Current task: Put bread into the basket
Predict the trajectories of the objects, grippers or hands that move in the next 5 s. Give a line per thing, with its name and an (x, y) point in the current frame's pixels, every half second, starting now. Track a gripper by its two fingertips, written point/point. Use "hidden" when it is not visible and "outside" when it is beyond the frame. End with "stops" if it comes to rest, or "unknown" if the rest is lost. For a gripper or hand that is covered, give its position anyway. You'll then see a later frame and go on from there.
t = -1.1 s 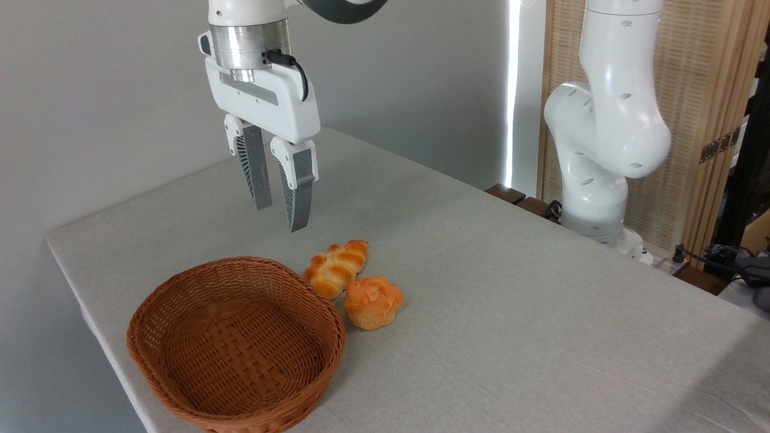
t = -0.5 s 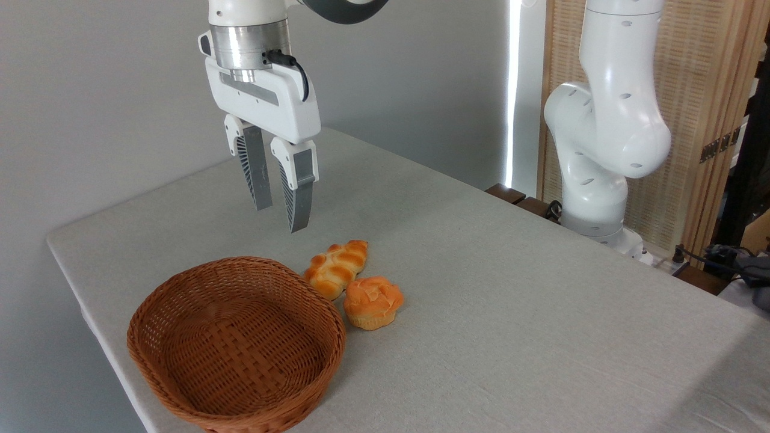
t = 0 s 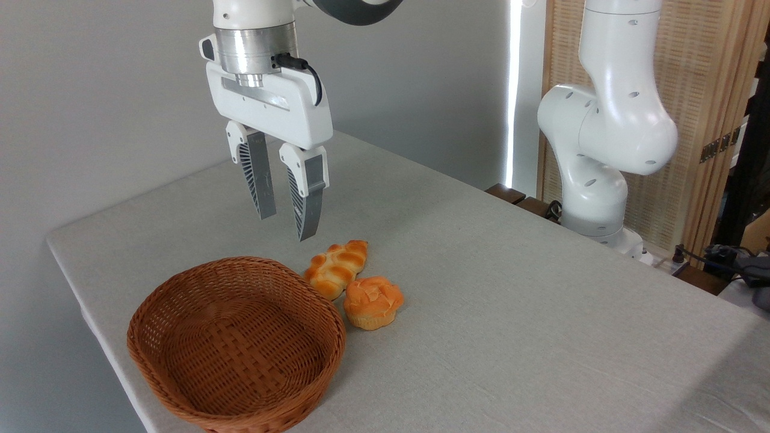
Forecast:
robot gripper: (268, 216)/(307, 238) (268, 218)/(308, 239) (268, 218)/(307, 241) (263, 218)/(302, 241) (288, 222)/(322, 244) (338, 259)/(371, 286) (355, 277)/(386, 308) (355, 279)/(385, 311) (357, 281)/(385, 310) (358, 282)/(383, 307) (360, 283)/(380, 303)

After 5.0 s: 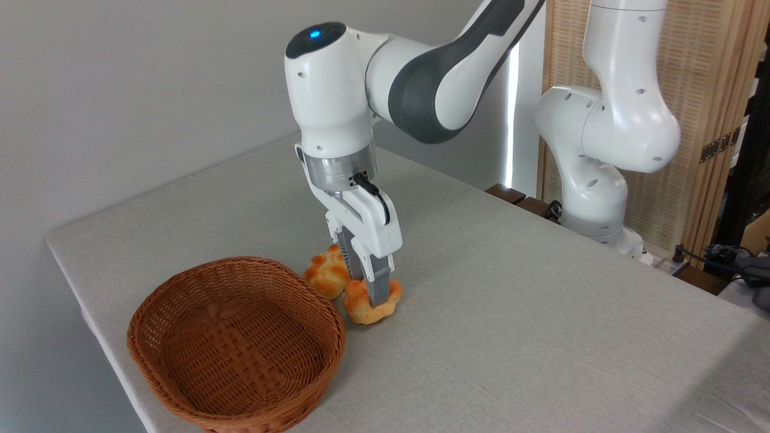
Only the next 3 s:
orange muffin-shaped bread: (372, 300) (348, 266) (280, 278) (249, 310) (252, 324) (257, 345) (257, 344)
robot gripper: (360, 283)/(380, 303) (338, 244)/(357, 267) (272, 255)/(290, 283) (238, 287)/(259, 319) (234, 285)/(261, 319) (240, 249)/(276, 283) (256, 197)/(296, 229)

